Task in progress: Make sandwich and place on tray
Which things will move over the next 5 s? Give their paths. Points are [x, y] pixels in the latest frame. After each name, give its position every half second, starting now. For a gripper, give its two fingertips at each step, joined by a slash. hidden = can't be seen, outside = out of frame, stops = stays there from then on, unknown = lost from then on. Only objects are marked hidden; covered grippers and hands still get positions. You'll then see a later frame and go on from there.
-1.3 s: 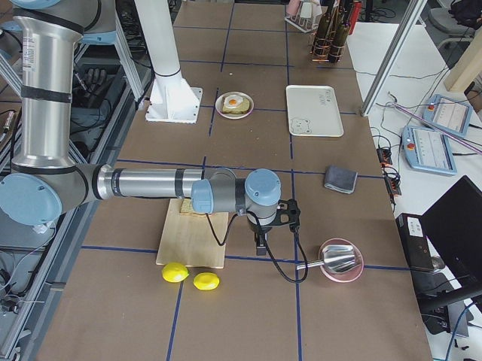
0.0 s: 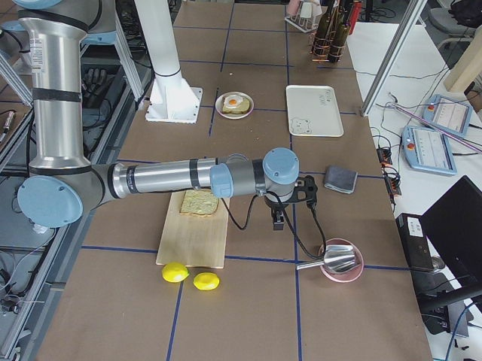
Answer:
robot's left gripper: outside [291, 0]/[285, 7] [288, 11]/[283, 16] [283, 21]/[280, 25] [279, 26]/[276, 29] stops
robot's right gripper: [274, 197]/[276, 223] [270, 181]/[271, 205] [256, 180]/[254, 203] [229, 189]/[225, 210] [206, 195]/[202, 215] [202, 202]/[199, 221] [201, 205]/[198, 221] [199, 208]/[196, 222] [198, 207]/[196, 221] [198, 210]/[197, 216] [201, 206]/[200, 209]

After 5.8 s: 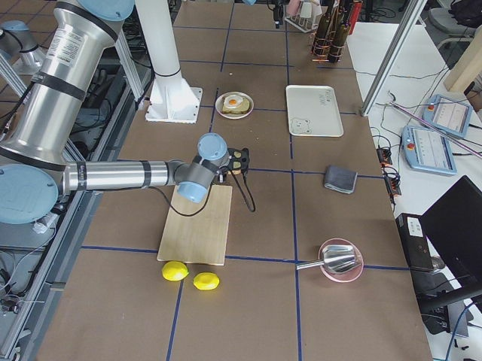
plain bread slice: [228, 165] [238, 132] [248, 100] [244, 100] [239, 100] [236, 100] stops
robot's left gripper: [280, 26]/[277, 29] [279, 27]/[276, 30] [279, 27]/[276, 30] [279, 27]/[276, 31] [279, 27]/[276, 31] [279, 27]/[277, 31] [279, 34]/[277, 38] [266, 56]/[266, 60] [251, 76]/[251, 81] [240, 86]/[240, 90] [236, 90]/[235, 94]
robot's right gripper: [224, 171]/[224, 173] [251, 127]/[251, 128] [244, 103]/[244, 105] [235, 103]/[235, 104] [232, 106]/[232, 107] [236, 100]/[235, 108] [252, 96]/[249, 112] [266, 107]/[263, 123] [266, 128]/[267, 144] [268, 147]/[271, 163] [268, 151]/[271, 168]

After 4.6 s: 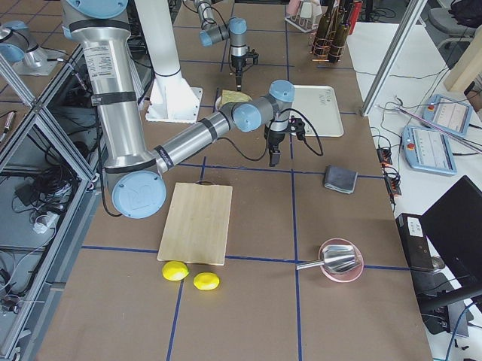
plain bread slice: [235, 99] [235, 99] [235, 99] [232, 100] [245, 95] [261, 89] [277, 83] [299, 86] [309, 92] [318, 98] [317, 103]
white plate with egg toast: [234, 105] [234, 105] [234, 105] [233, 105] [245, 101] [260, 96] [275, 90] [297, 93] [308, 98] [317, 104] [315, 108]
robot's left gripper: [239, 87]/[238, 91] [235, 91]/[234, 95] [232, 94]/[232, 97] [232, 96]/[232, 96] [234, 92]/[234, 92] [248, 82]/[248, 83] [267, 80]/[267, 81] [284, 84]/[285, 84] [298, 91]/[299, 91] [299, 97]/[299, 97] [294, 96]/[301, 96]
robot's right gripper: [268, 149]/[271, 166] [268, 151]/[271, 169] [269, 151]/[271, 169] [269, 151]/[272, 169] [270, 153]/[273, 172] [270, 170]/[275, 189] [270, 196]/[276, 218] [271, 205]/[276, 229] stops

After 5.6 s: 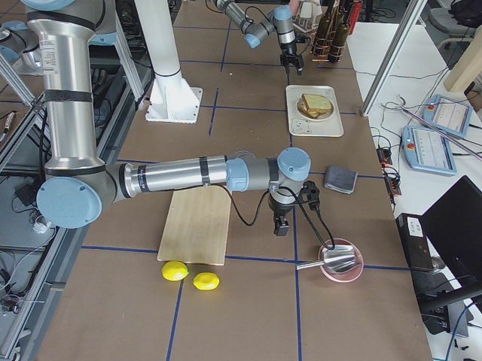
robot's left gripper: [287, 72]/[298, 74] [284, 45]/[290, 49] [284, 15]/[285, 23] outside/[276, 5] outside outside/[269, 0] outside/[267, 0] outside stops
robot's right gripper: [272, 208]/[277, 232] [272, 213]/[276, 237] [275, 219]/[277, 244] [276, 219]/[278, 245] [276, 216]/[277, 243] [275, 217]/[276, 243] [273, 220]/[273, 247] [269, 225]/[268, 252] stops

